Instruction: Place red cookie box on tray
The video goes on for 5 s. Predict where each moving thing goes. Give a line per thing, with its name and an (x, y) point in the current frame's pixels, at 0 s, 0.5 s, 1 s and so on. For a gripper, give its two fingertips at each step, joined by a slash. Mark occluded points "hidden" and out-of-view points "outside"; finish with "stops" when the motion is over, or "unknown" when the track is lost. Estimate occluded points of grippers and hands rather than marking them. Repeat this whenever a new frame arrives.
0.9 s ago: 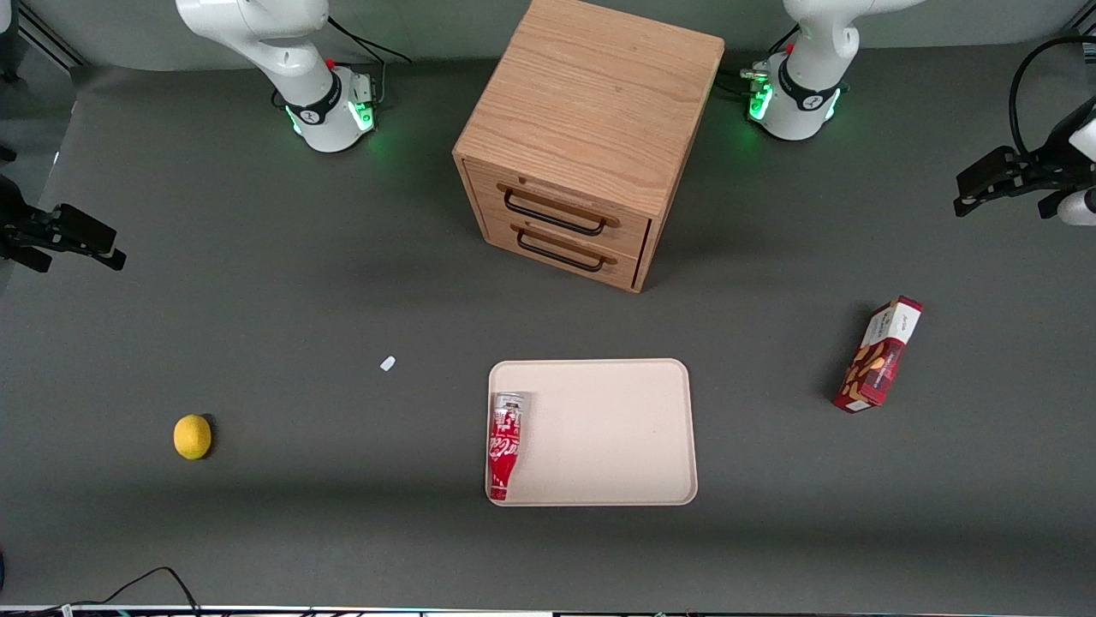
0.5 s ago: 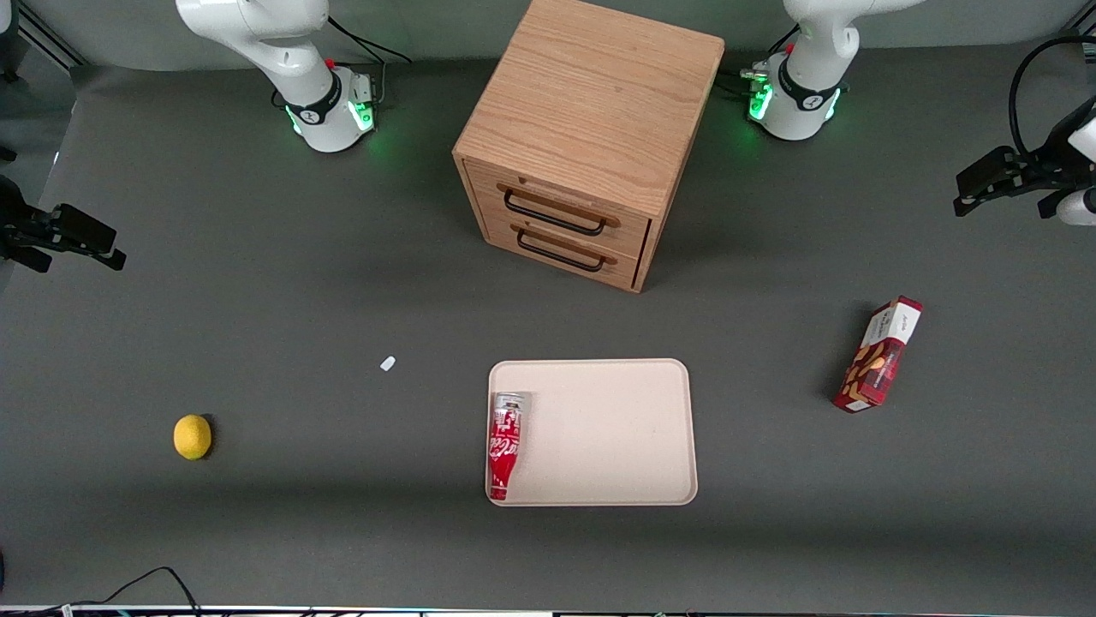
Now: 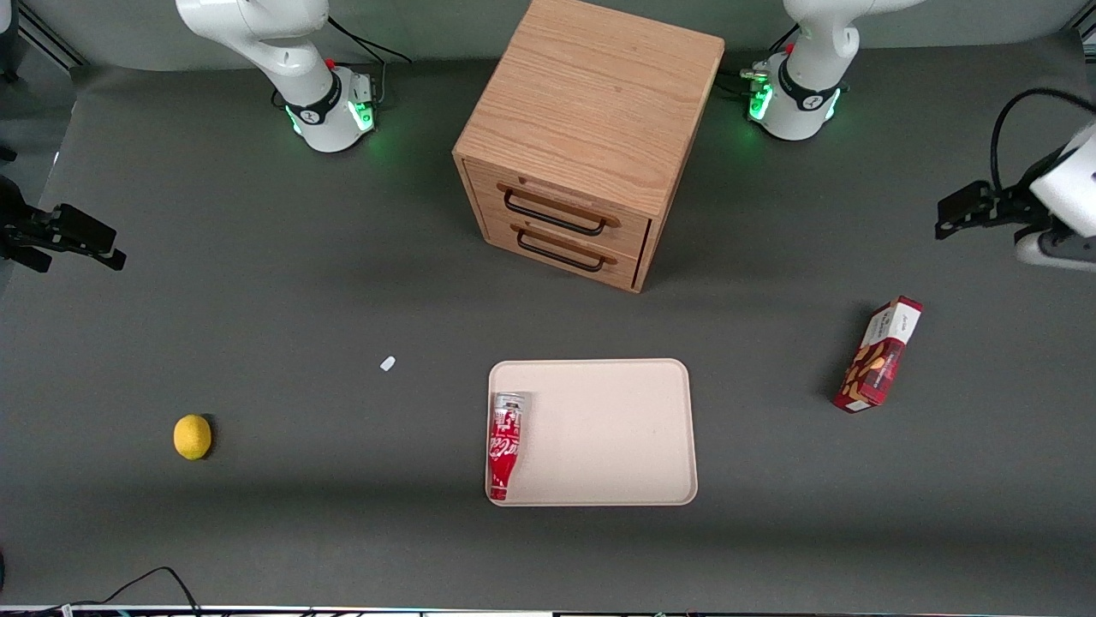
red cookie box: (879, 355) (879, 355) (879, 355) (879, 355) (879, 354) (891, 358) (923, 351) (895, 347) (781, 376) (698, 403) (684, 412)
gripper: (940, 234)/(1013, 243) (904, 313)/(965, 328) (873, 337)/(925, 356) (852, 343)/(898, 360) (867, 350)/(881, 356) (882, 358)/(890, 361) (922, 353)/(930, 356) (898, 346)/(907, 347) (771, 378)/(780, 377) (687, 405)/(695, 406) (676, 414)/(683, 414)

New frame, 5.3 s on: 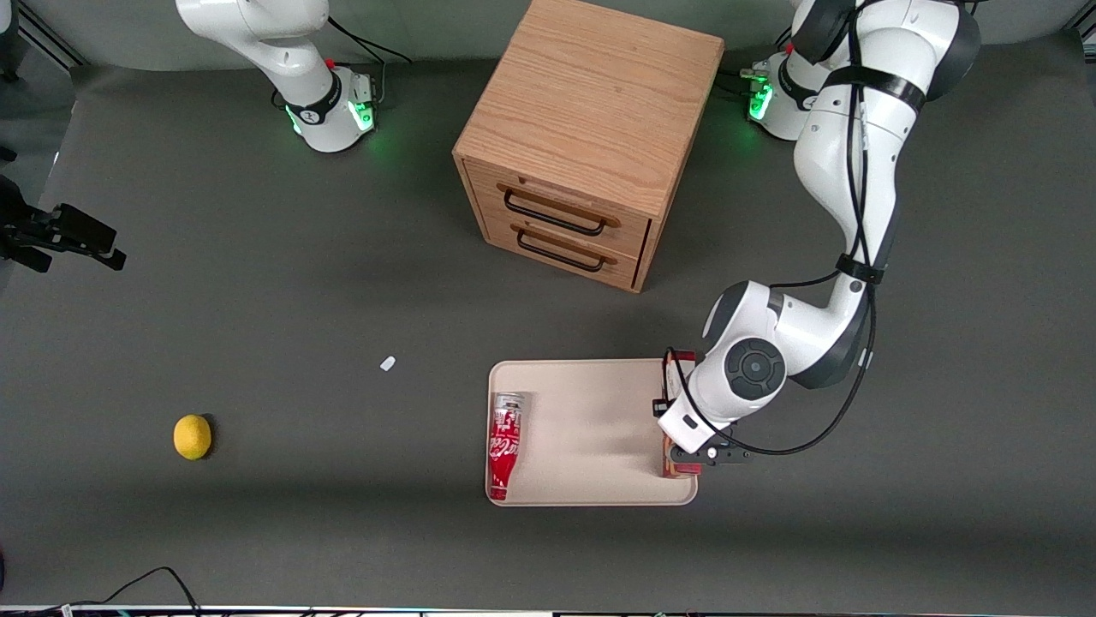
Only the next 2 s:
gripper: (676, 416)/(684, 416) (662, 424)/(691, 424) (669, 435)/(720, 432) (777, 387)/(835, 378) (897, 305)/(964, 302)

